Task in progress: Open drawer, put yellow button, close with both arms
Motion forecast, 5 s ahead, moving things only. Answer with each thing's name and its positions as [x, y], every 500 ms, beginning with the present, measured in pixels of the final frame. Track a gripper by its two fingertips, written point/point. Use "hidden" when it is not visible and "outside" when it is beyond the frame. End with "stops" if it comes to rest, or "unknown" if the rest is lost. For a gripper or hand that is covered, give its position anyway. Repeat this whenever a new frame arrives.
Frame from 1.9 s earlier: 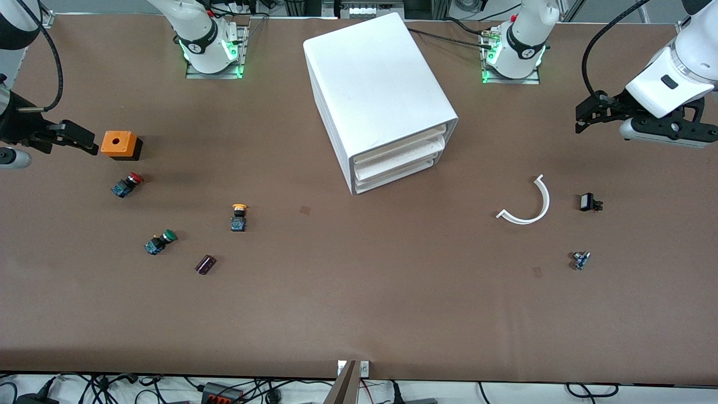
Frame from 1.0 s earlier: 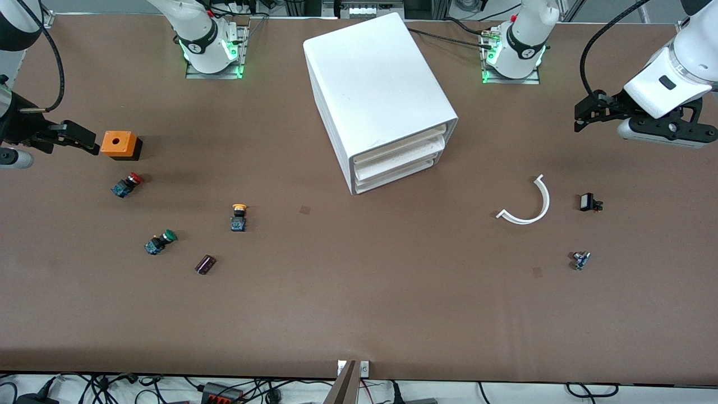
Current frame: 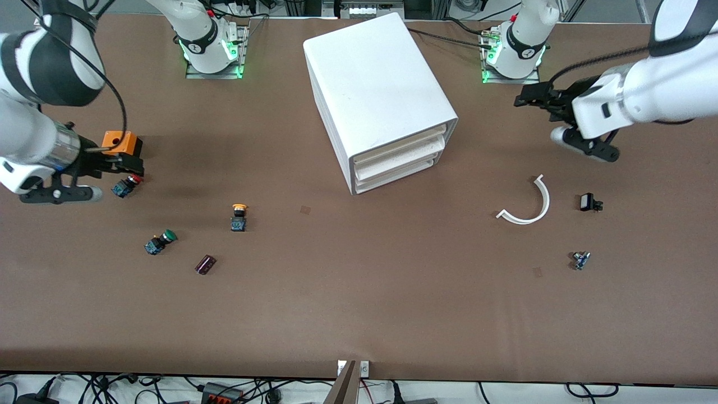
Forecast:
yellow push button: [239, 218] [239, 218] [239, 218] [239, 218] [239, 218] [239, 219] [236, 228] [239, 231] [269, 217] [328, 192] [368, 180]
white drawer: [389, 121] [389, 121] [389, 121] [389, 121] [389, 121] [391, 124] [400, 142] [409, 158] [414, 167] stops
robot's left gripper: [515, 103]/[547, 117] [464, 136]/[482, 154] [442, 152]/[449, 169] [421, 137]/[423, 149] [419, 133]/[420, 143] [416, 136]/[416, 139] [423, 149]/[423, 152] [442, 185]/[442, 188] [445, 187]/[447, 197] [470, 178]/[481, 192] [517, 172]/[544, 186]
robot's right gripper: [103, 175]/[141, 174] [151, 200]/[186, 196] [196, 214]/[227, 210] [212, 218]/[242, 214] [220, 218]/[248, 213] [227, 218]/[245, 215] [229, 225]/[242, 223] [227, 240]/[242, 237] [261, 221]/[278, 216] [327, 188]/[344, 183] [362, 180]/[378, 176]

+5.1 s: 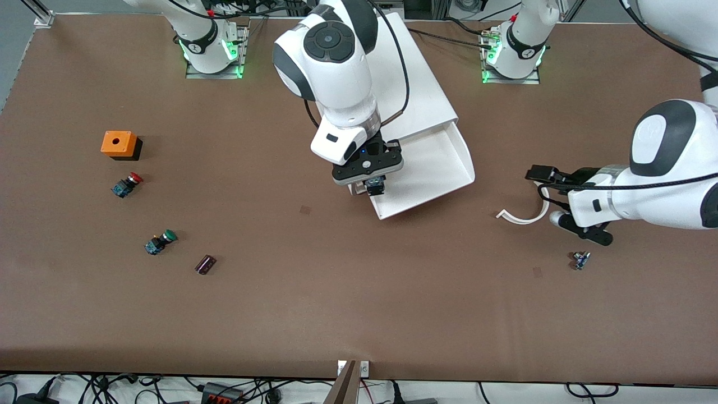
yellow push button: [374, 180] [391, 177] [404, 174] [413, 172] [412, 173] [412, 174] [412, 175] [412, 175] [412, 175] [406, 163] [398, 149]
white drawer: [414, 167] [414, 167] [414, 167] [414, 167] [414, 167] [414, 167] [414, 167] [414, 167] [414, 167] [408, 156] [398, 138]
robot's left gripper: [527, 175]/[557, 189] [564, 194]/[604, 205] [562, 202]/[602, 204] [561, 202]/[601, 204] [560, 202]/[600, 203] [560, 202]/[600, 203] [536, 208]/[574, 204] [466, 222]/[501, 214] [421, 215]/[454, 204] [413, 209]/[444, 198] [397, 177]/[429, 168]
robot's right gripper: [365, 182]/[381, 178] [382, 180]/[398, 176] [399, 177]/[414, 172] [403, 174]/[418, 169] [391, 179]/[417, 172] [378, 174]/[416, 164] [316, 196]/[358, 192] [207, 228]/[250, 228] [112, 228]/[155, 234] [51, 206]/[95, 213] [10, 178]/[54, 184]

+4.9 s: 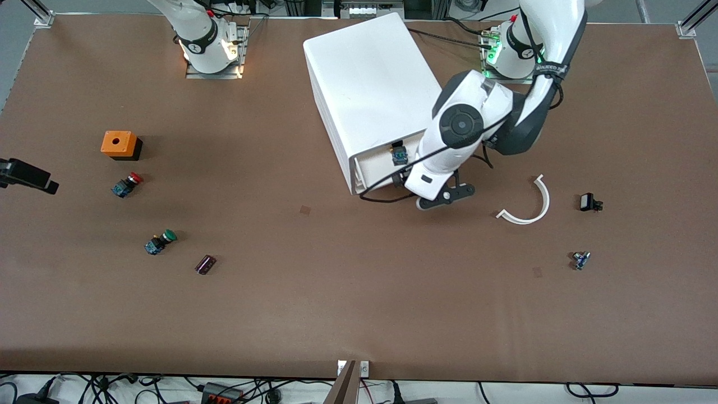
white drawer: [401, 141] [392, 126] stops
robot's left gripper: [403, 183]/[434, 174] [391, 170]/[423, 161] [385, 160]/[416, 151] [402, 177]/[434, 167] [468, 192]/[505, 188] [551, 174]/[594, 176] [601, 151]/[645, 155] [589, 145]/[634, 150] [588, 143]/[633, 148] stops
robot's right gripper: [10, 183]/[55, 189] [20, 171]/[64, 174] [40, 157]/[82, 159] [39, 151]/[82, 153] [39, 151]/[83, 153] [40, 151]/[84, 153] [41, 153]/[85, 155] [39, 154]/[83, 156] [38, 153]/[82, 155] [46, 154]/[90, 155] [52, 154]/[96, 154]

